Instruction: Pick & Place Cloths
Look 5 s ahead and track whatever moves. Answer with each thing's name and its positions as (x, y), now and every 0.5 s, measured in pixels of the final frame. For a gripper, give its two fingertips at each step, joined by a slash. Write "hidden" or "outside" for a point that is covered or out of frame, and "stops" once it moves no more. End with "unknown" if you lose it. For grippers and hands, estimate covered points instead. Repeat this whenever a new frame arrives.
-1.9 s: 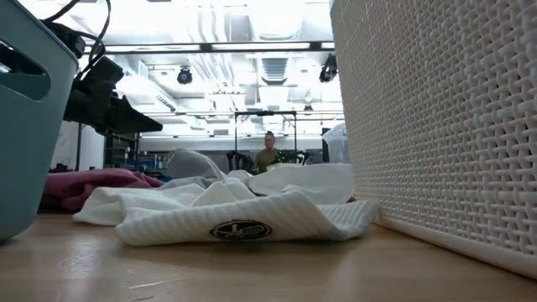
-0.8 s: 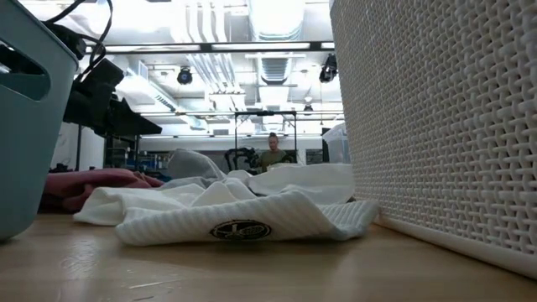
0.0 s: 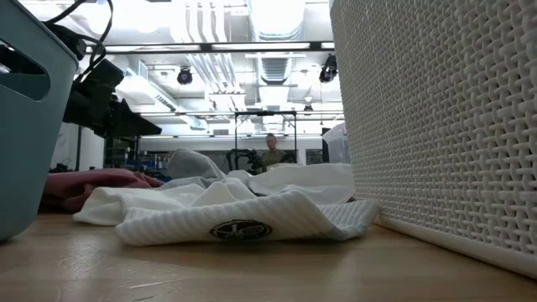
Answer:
robot's left gripper: (158, 133)/(158, 133) (158, 133)/(158, 133) (158, 133)/(158, 133) (158, 133)/(158, 133) (159, 130)/(159, 130) (160, 89)/(160, 88) (195, 11)/(195, 9) (210, 82)/(211, 81) (201, 132)/(205, 128) (193, 167)/(204, 159) (211, 160)/(212, 160)
robot's right gripper: outside (358, 1)/(374, 8) outside outside outside outside outside (290, 15)/(290, 16) (277, 24)/(277, 24) (271, 31)/(271, 31) (271, 31)/(271, 31)

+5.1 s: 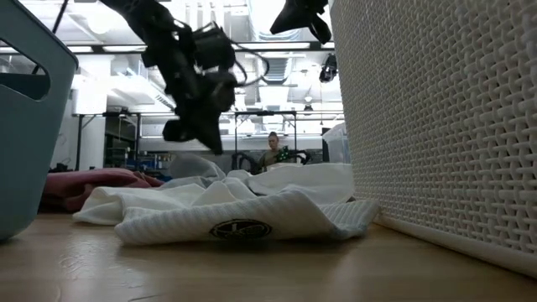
gray cloth: (195, 173) (195, 173) (193, 178) (198, 175) (225, 130) (241, 74) (250, 50) (256, 42) (259, 40) (261, 51) (248, 89)
maroon cloth: (99, 190) (99, 190) (99, 190) (100, 188) (155, 169) (224, 138) (256, 118) (257, 112) (248, 119) (255, 124) (259, 140)
robot's left gripper: (216, 151)/(216, 151) (204, 143)/(209, 138) (192, 176)/(206, 169) (195, 195)/(197, 194) (226, 116)/(227, 115) (231, 62)/(232, 60) (241, 39)/(243, 37) (246, 30)/(247, 28) (241, 41)/(242, 38) (239, 48)/(240, 45) (250, 18)/(252, 11)
robot's right gripper: (271, 31)/(271, 31) (271, 32)/(271, 32) (272, 38)/(272, 38) (272, 40)/(272, 40) (272, 40)/(272, 40) (266, 31)/(267, 32) (265, 35)/(270, 43) (257, 20)/(261, 29) (263, 6)/(263, 6) outside outside

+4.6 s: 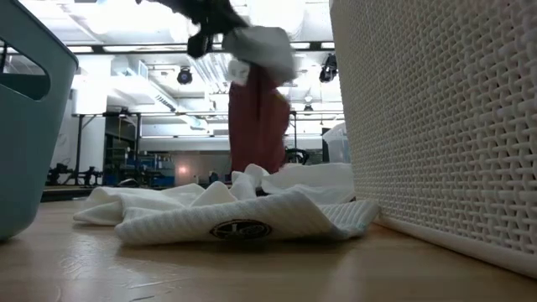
gray cloth: (261, 54) (245, 98) (229, 142) (220, 169) (217, 172) (217, 172) (218, 168) (221, 158) (226, 140) (239, 95) (248, 58)
maroon cloth: (257, 124) (260, 144) (263, 164) (265, 176) (265, 176) (265, 176) (265, 176) (266, 175) (267, 174) stops
robot's left gripper: (247, 33)/(249, 30) (249, 20)/(252, 13) (222, 83)/(226, 79) (204, 158)/(222, 147) (212, 154)/(217, 149) (229, 95)/(230, 95) (210, 157)/(223, 148) (213, 177)/(215, 176) (226, 103)/(226, 103) (241, 41)/(242, 41) (254, 6)/(254, 6)
robot's right gripper: outside outside outside outside/(278, 7) (269, 8)/(272, 16) (270, 12)/(271, 15) (270, 14)/(272, 18) (271, 15)/(274, 22) (273, 26)/(274, 29) (264, 15)/(267, 25) (246, 22)/(258, 42)

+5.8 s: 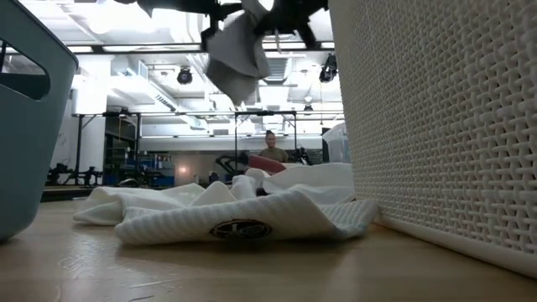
gray cloth: (239, 55) (285, 79) (327, 92) (339, 119) hidden hidden hidden hidden hidden hidden hidden
maroon cloth: (268, 171) (268, 171) (268, 171) (268, 171) (270, 171) (271, 170) (273, 169) (272, 172) (273, 175) (273, 175) (276, 161)
robot's left gripper: (258, 6)/(258, 5) (259, 5)/(259, 3) (255, 48)/(256, 46) (259, 120)/(261, 118) (256, 169)/(258, 168) (256, 193)/(258, 192) (269, 165)/(269, 164) (269, 107)/(270, 104) (265, 158)/(273, 145) (261, 199)/(269, 188) (266, 179)/(266, 179)
robot's right gripper: (256, 33)/(256, 34) (296, 55)/(296, 55) (336, 69)/(336, 69) (376, 85)/(377, 85) (391, 98)/(398, 96) (392, 96)/(408, 92) (337, 79)/(355, 86) (318, 77)/(334, 87) (310, 81)/(324, 90) (304, 76)/(315, 85) (300, 73)/(308, 80)

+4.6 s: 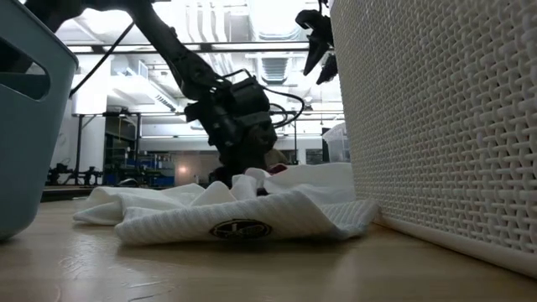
maroon cloth: (273, 175) (276, 158) (273, 134) (264, 107) (255, 79) (250, 69) (250, 63) (266, 60) (303, 64) (334, 75) (342, 112)
robot's left gripper: (261, 198)/(266, 191) (269, 162)/(269, 162) (259, 87)/(259, 86) (240, 54)/(240, 54) (242, 21)/(242, 21) (245, 3)/(245, 3) outside outside (246, 14)/(249, 0) (243, 38)/(249, 24) (248, 67)/(255, 53)
robot's right gripper: (303, 76)/(314, 84) (300, 73)/(308, 80) (294, 64)/(297, 68) (269, 30)/(270, 31) (264, 19)/(269, 31) (241, 13)/(253, 38) (237, 15)/(248, 33) (252, 20)/(253, 20) (283, 13)/(283, 13) (328, 56)/(329, 56) (356, 109)/(358, 109)

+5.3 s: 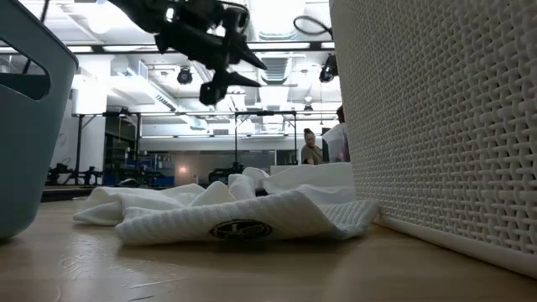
maroon cloth: (347, 134) (346, 148) (345, 153) (344, 156) stops
plain white cloth: (294, 181) (294, 181) (296, 183) (289, 181) (274, 175) (151, 29) hidden hidden hidden hidden hidden
robot's left gripper: (258, 85)/(264, 69) (254, 123)/(257, 106) (250, 184)/(254, 173) (249, 209)/(251, 204) (237, 156)/(237, 156) outside outside outside outside (171, 76)/(175, 42) (193, 169)/(195, 145)
robot's right gripper: (355, 115)/(365, 116) (321, 68)/(337, 76) (293, 26)/(309, 44) (288, 21)/(302, 38) (288, 25)/(299, 39) (289, 26)/(298, 37) (290, 27)/(297, 36) (291, 28)/(297, 35) (290, 30)/(294, 35) (289, 34)/(290, 37) (286, 41)/(288, 43)

